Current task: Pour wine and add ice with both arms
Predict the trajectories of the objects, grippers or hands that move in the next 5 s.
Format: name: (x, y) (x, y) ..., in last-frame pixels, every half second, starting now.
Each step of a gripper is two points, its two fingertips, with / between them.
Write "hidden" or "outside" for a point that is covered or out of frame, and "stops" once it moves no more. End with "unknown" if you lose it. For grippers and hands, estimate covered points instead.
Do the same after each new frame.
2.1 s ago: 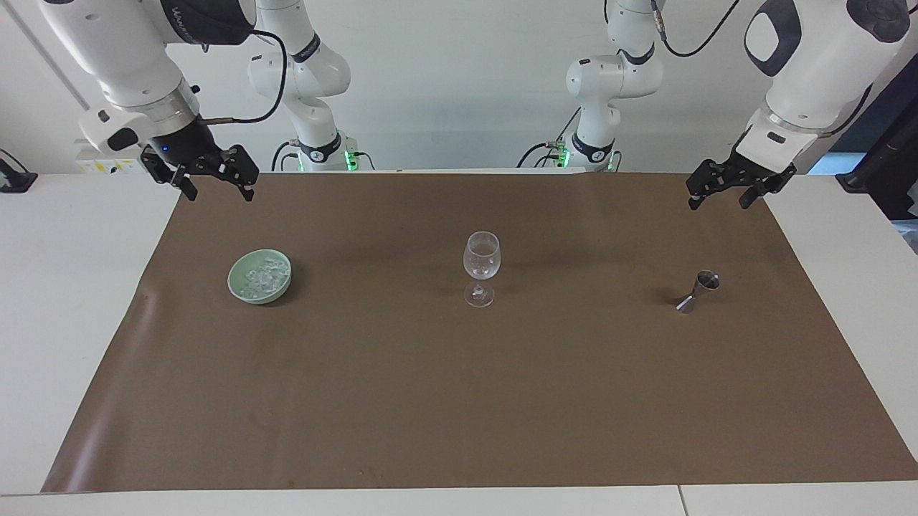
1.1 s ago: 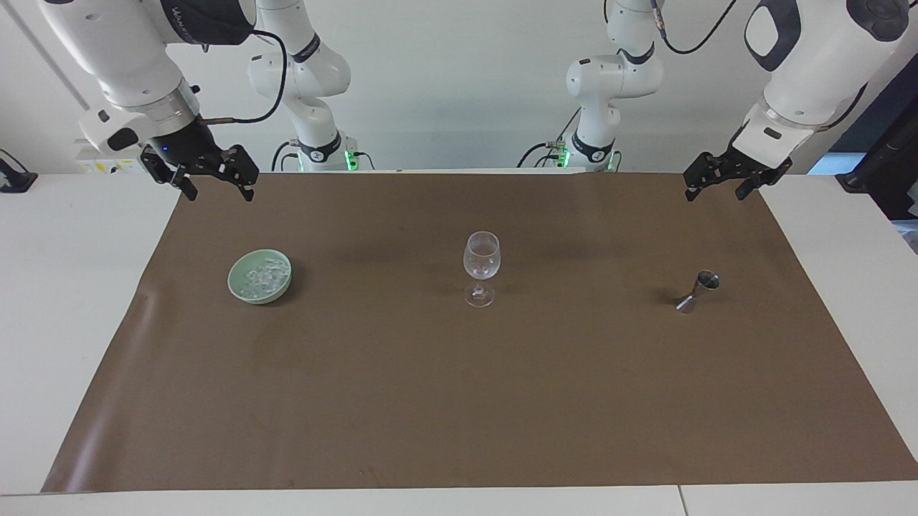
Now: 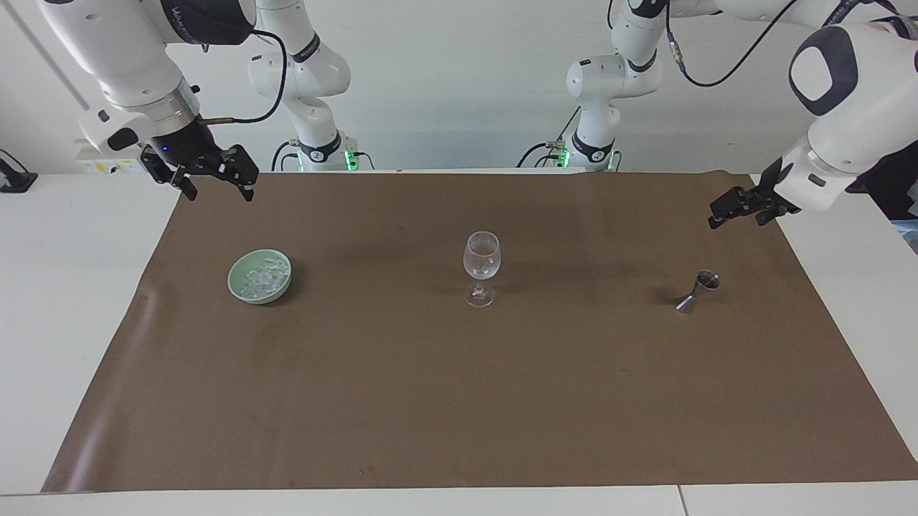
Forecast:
metal jigger: (697, 292) (697, 292) (697, 292) (697, 292) (697, 292) (697, 292) (697, 292) (698, 292) (699, 293) (704, 288) (691, 275)
robot's left gripper: (717, 229)/(760, 225) (737, 288)/(753, 262) (758, 311)/(748, 273) (763, 315)/(741, 279) (751, 304)/(722, 273) (722, 295)/(692, 268) (710, 308)/(676, 283) (706, 309)/(680, 290) (700, 306)/(691, 299) (707, 302)/(697, 296) (693, 288)/(683, 282)

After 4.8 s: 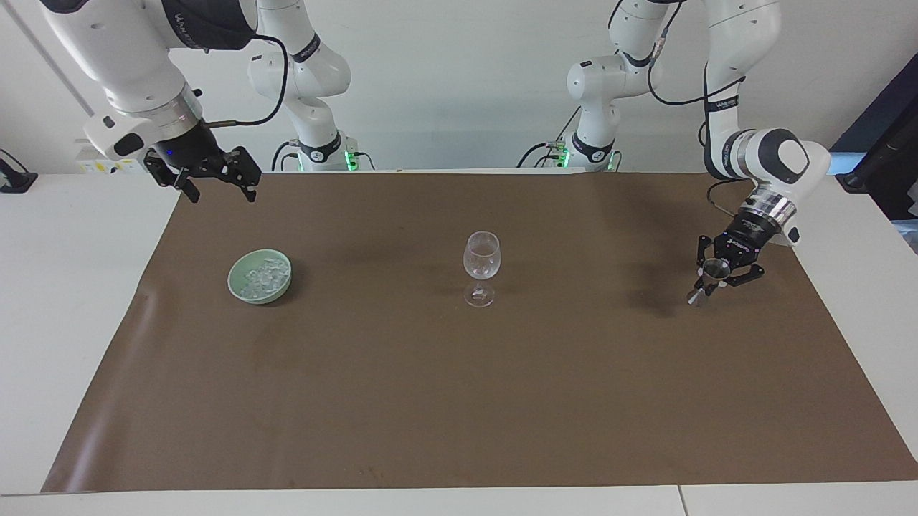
metal jigger: (709, 281) (672, 268) (602, 265) (547, 259) (520, 256) (512, 255) stops
robot's left gripper: (709, 294)/(699, 288) (672, 282)/(663, 274) (604, 279)/(595, 271) (539, 270)/(532, 263) (521, 268)/(514, 263) (512, 266)/(508, 262) stops
robot's right gripper: (198, 198)/(250, 198) (201, 205)/(253, 204) (210, 225)/(258, 220) (214, 253)/(258, 250) (234, 277)/(272, 272) (241, 282)/(274, 277) (246, 283)/(277, 279) (248, 282)/(279, 277) (249, 283)/(278, 278) (255, 282)/(274, 278) (260, 281)/(270, 280)

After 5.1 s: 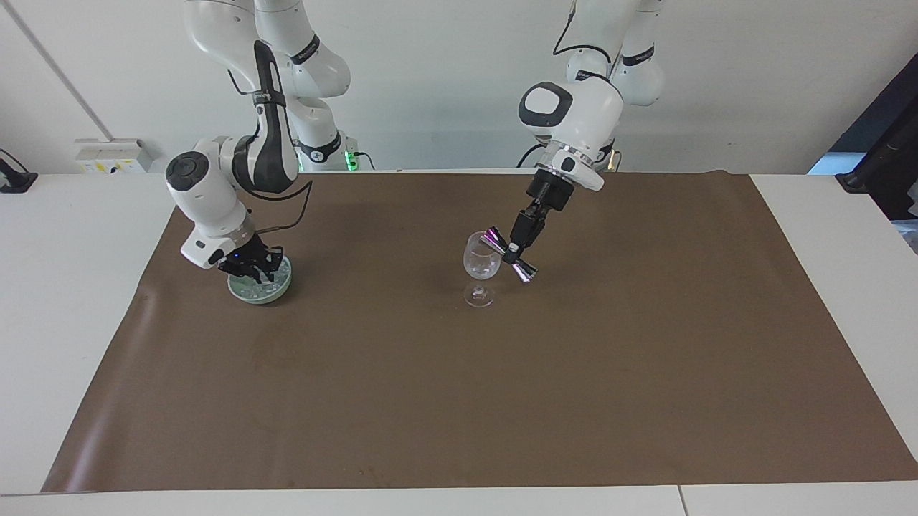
metal jigger: (509, 255) (506, 254) (505, 255) (505, 255) (507, 256) (514, 259) (548, 274) (633, 271) (683, 268) (715, 282) (729, 295)
clear ice cube: (264, 277) (264, 276) (260, 273) (259, 269) (265, 267) (278, 263) (309, 261) (376, 237) (451, 228) (482, 234) (487, 240)
robot's left gripper: (508, 263)/(510, 263) (504, 261)/(507, 263) (503, 262)/(507, 264) (502, 262)/(507, 264) (503, 263)/(507, 264) (510, 267)/(510, 266) (548, 283)/(545, 280) (635, 281)/(629, 276) (688, 276)/(680, 271) (720, 294)/(710, 288) (735, 307)/(725, 302)
robot's right gripper: (260, 281)/(270, 280) (260, 281)/(269, 279) (256, 278)/(266, 277) (257, 274)/(268, 272) (259, 274)/(269, 272) (276, 269)/(287, 267) (304, 263)/(316, 261) (372, 238)/(384, 237) (451, 229)/(463, 227) (478, 239)/(489, 238) (482, 243)/(493, 242)

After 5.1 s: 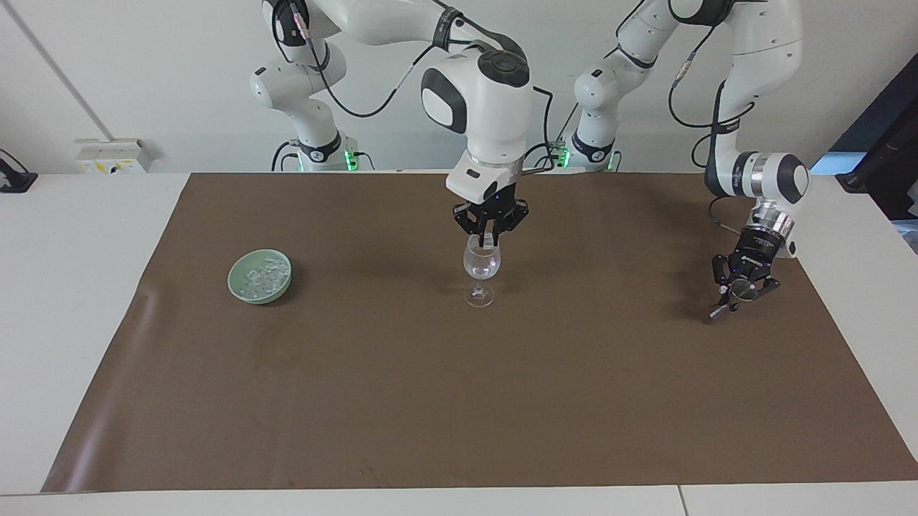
metal jigger: (732, 298) (720, 308) stops
clear ice cube: (488, 241) (486, 245) (484, 263) stops
robot's left gripper: (735, 310)/(725, 305) (725, 320)/(715, 315) (720, 318)/(711, 314) (745, 317)/(708, 300) (739, 300)/(701, 278) (754, 286)/(727, 260) (770, 277)/(761, 249) (769, 264)/(773, 237) (721, 251)/(743, 228) (712, 248)/(748, 235) (721, 219)/(766, 214)
robot's right gripper: (482, 245)/(493, 244) (480, 247)/(491, 246) (474, 248)/(493, 247) (462, 244)/(485, 243) (402, 237)/(435, 237) (281, 240)/(334, 239) (215, 219)/(270, 221) (186, 199)/(241, 199) (194, 196)/(246, 195) (195, 198)/(246, 197) (186, 199)/(237, 197)

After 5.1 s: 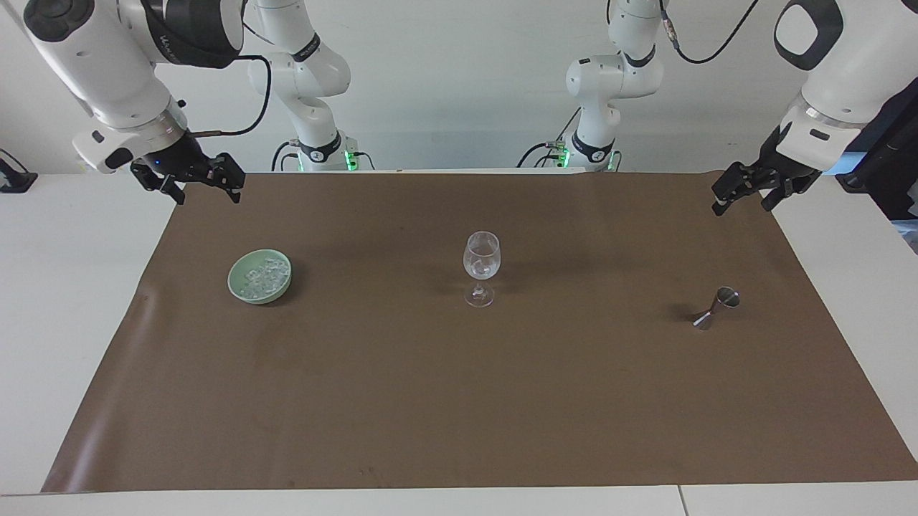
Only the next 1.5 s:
robot's left gripper: (719, 211)/(765, 207) (700, 191)/(747, 188) stops

